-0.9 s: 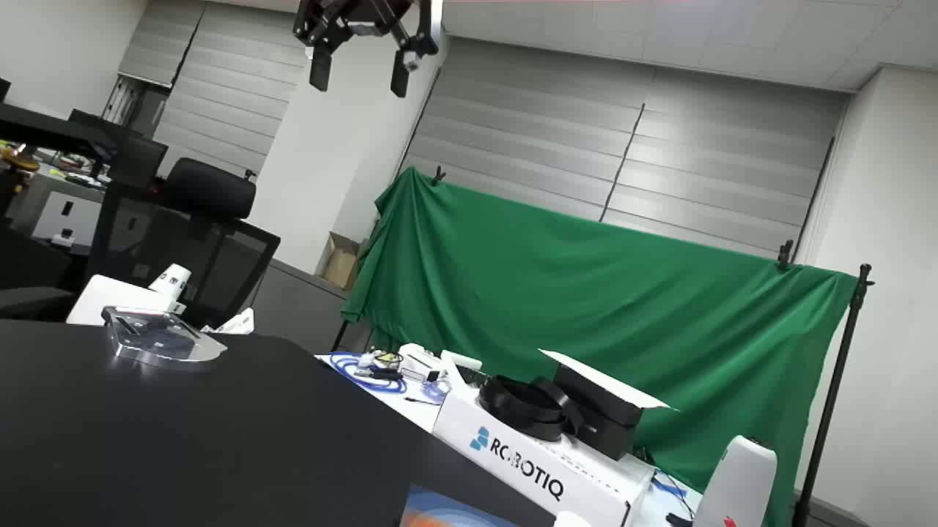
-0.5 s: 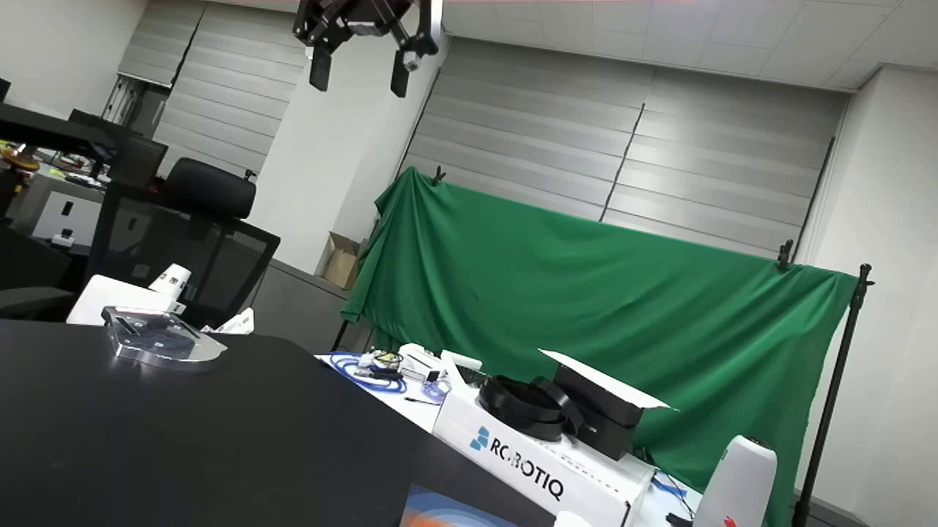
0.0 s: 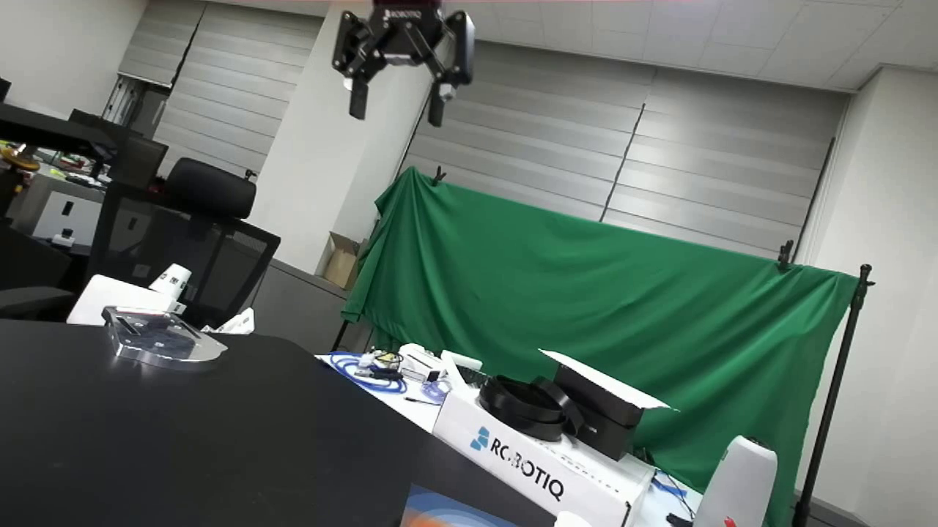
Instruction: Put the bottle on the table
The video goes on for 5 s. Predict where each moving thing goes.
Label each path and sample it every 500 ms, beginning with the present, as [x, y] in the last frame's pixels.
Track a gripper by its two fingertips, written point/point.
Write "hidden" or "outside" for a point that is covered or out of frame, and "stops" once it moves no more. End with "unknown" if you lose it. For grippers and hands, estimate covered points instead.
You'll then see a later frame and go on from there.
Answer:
small white bottle: [572, 521] [572, 521] [572, 521] [572, 521] [572, 521] [572, 521] [572, 521] [572, 521] [602, 516] hidden hidden
black two-finger gripper: [358, 119]/[435, 126] [465, 257]/[544, 273] [519, 360]/[599, 387] [565, 455]/[645, 494] [550, 476]/[627, 519] [542, 475]/[613, 523] [541, 489]/[613, 526] [545, 516]/[596, 526] [581, 511]/[623, 526] [636, 508]/[681, 526] [691, 519]/[746, 526]

